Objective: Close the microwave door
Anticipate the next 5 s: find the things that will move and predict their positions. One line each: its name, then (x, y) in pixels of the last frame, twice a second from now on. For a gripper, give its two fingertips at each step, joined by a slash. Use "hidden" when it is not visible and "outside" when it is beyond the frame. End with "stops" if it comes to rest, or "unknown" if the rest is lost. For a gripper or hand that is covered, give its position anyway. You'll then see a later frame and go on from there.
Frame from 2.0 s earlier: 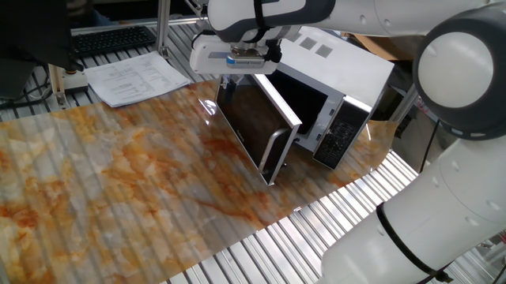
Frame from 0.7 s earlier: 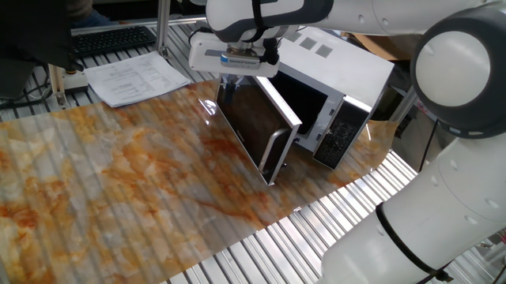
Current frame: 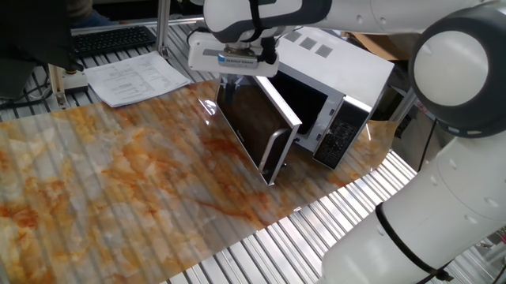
black glass microwave door: (253, 111) (253, 111) (253, 111) (253, 111) (253, 111) (253, 111) (255, 111) (258, 109) (261, 108) (263, 107) (266, 105)
gripper: (227, 102)/(227, 102) (230, 109)/(230, 109) (231, 114)/(231, 114) (239, 118)/(239, 118) (254, 117)/(254, 117) (268, 122)/(268, 122) (277, 121)/(277, 121) (281, 120)/(281, 120) (290, 116)/(290, 116) (294, 114)/(294, 114) (295, 114)/(295, 114)

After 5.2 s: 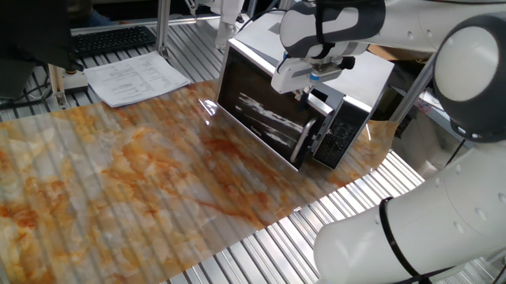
gripper: (297, 111)/(297, 111) (297, 111)/(297, 111) (297, 111)/(297, 111) (298, 111)/(298, 111) (301, 108)/(301, 108) (303, 105)/(303, 105) (305, 101)/(305, 101) (305, 100)/(305, 100) (307, 96)/(307, 96) (303, 97)/(303, 97) (288, 94)/(288, 94)

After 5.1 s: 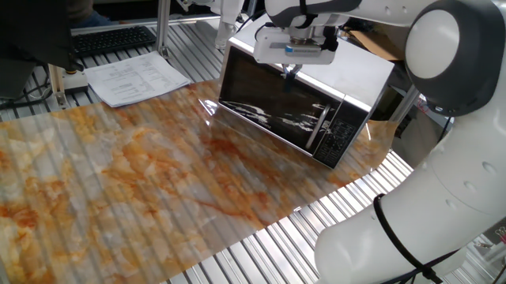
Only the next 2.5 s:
gripper: (286, 92)/(286, 92) (285, 91)/(285, 91) (284, 91)/(284, 91) (283, 92)/(283, 92) (273, 97)/(273, 97) (261, 105)/(261, 105)

